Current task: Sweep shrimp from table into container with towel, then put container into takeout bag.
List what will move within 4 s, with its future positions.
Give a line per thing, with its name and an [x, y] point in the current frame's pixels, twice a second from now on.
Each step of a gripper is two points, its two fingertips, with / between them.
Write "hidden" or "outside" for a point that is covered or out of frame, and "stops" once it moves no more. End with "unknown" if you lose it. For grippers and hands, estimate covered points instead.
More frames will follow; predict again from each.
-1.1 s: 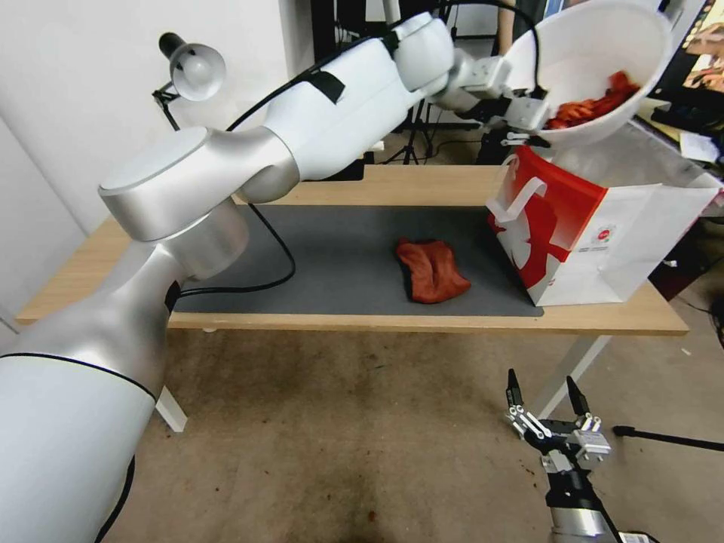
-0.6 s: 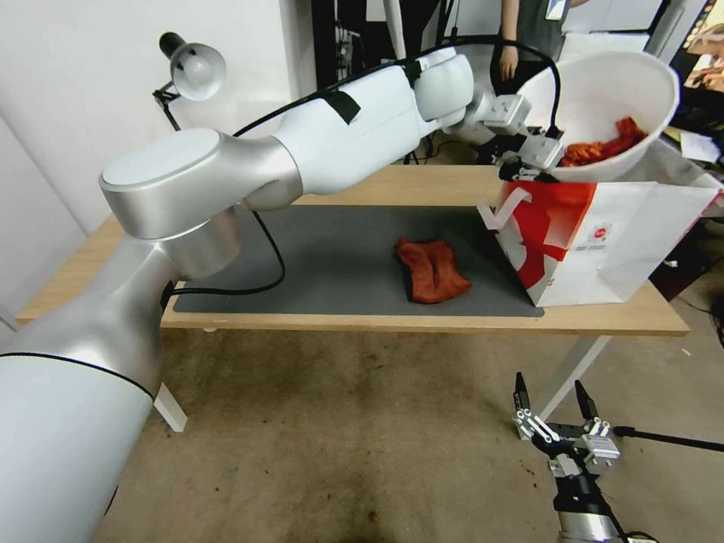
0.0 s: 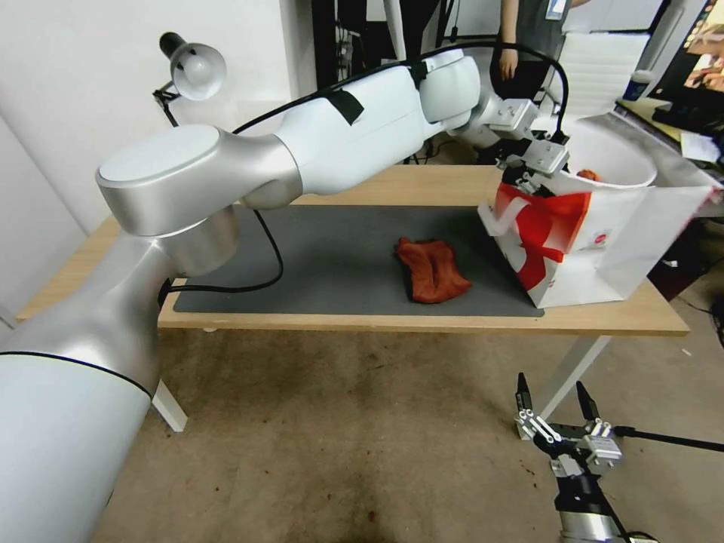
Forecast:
robot's left gripper: [565, 177]/[553, 196] [582, 149]/[553, 199] [607, 102]/[584, 169] [466, 82]/[479, 138] [369, 123]/[416, 145] [284, 189]/[332, 200] [206, 305]/[261, 309] [195, 348]/[249, 350] [197, 348]/[251, 350]
robot's right gripper: [581, 384]/[525, 376] [570, 379]/[515, 372] [559, 374]/[506, 368] [547, 363]/[497, 358] [549, 358]/[500, 354] [533, 356]/[486, 353] [536, 362]/[486, 362] [520, 352]/[471, 358] [518, 350]/[469, 357]

